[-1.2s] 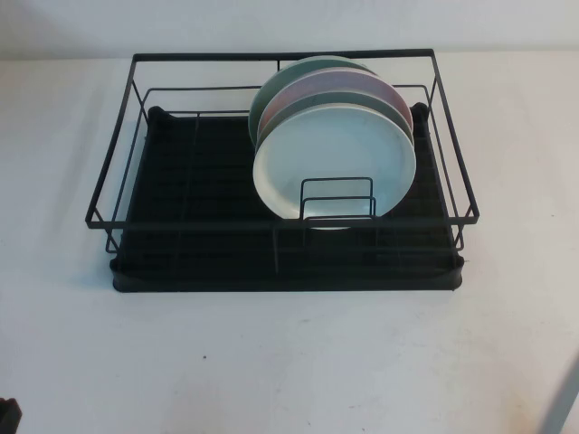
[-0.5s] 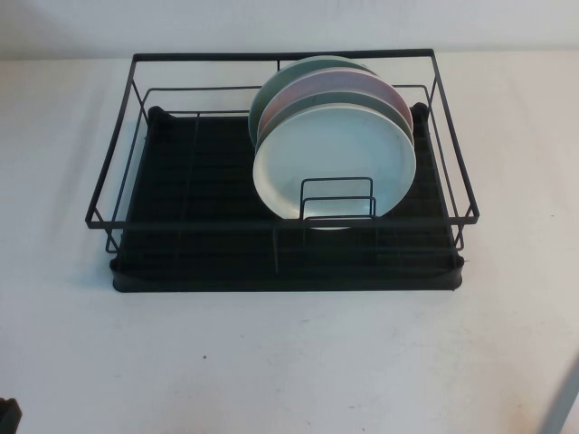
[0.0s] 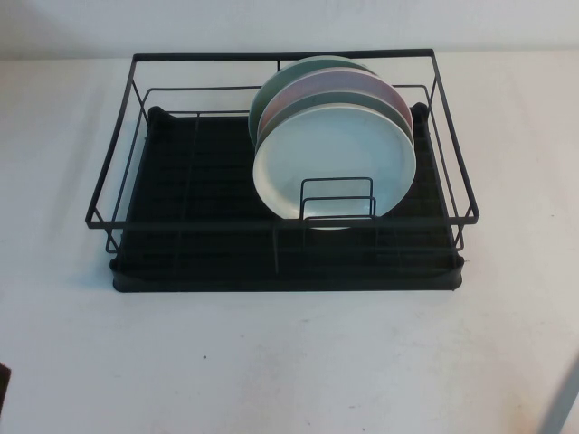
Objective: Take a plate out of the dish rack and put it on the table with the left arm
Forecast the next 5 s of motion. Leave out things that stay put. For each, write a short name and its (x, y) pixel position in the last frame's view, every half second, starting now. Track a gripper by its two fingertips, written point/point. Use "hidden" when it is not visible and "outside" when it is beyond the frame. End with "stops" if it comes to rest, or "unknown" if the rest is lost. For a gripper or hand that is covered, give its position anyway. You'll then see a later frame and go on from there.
white plate: (335, 166) (335, 166) (335, 166) (335, 166) (335, 166) (335, 166) (334, 166) (333, 164) (332, 162) (340, 127) (349, 92)
robot's left gripper: outside outside outside (117, 153)/(117, 153) (256, 56)/(258, 58) (352, 94)/(362, 126) (356, 86)/(367, 118) (356, 104)/(366, 133) (346, 107)/(348, 114) (337, 33)/(338, 35) outside

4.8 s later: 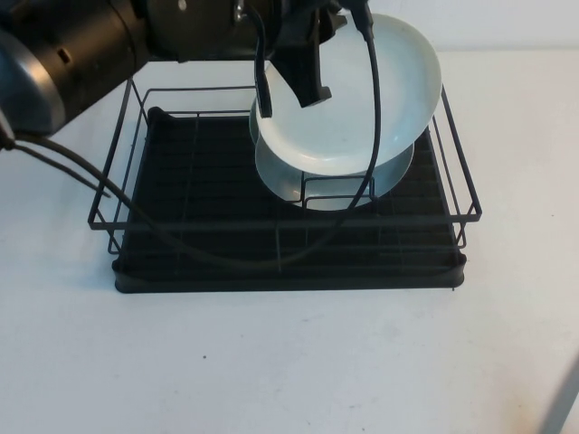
white plate: (348, 94) (350, 89) (332, 170) (310, 273) (288, 376) (291, 384) (294, 391) stops
robot's left gripper: (336, 19)/(338, 22) outside (261, 182)/(263, 182) (234, 316)/(235, 316) (233, 325)/(236, 327) (218, 234)/(240, 252) (169, 246)/(170, 246) (130, 353)/(130, 353) (32, 360)/(32, 360) outside outside

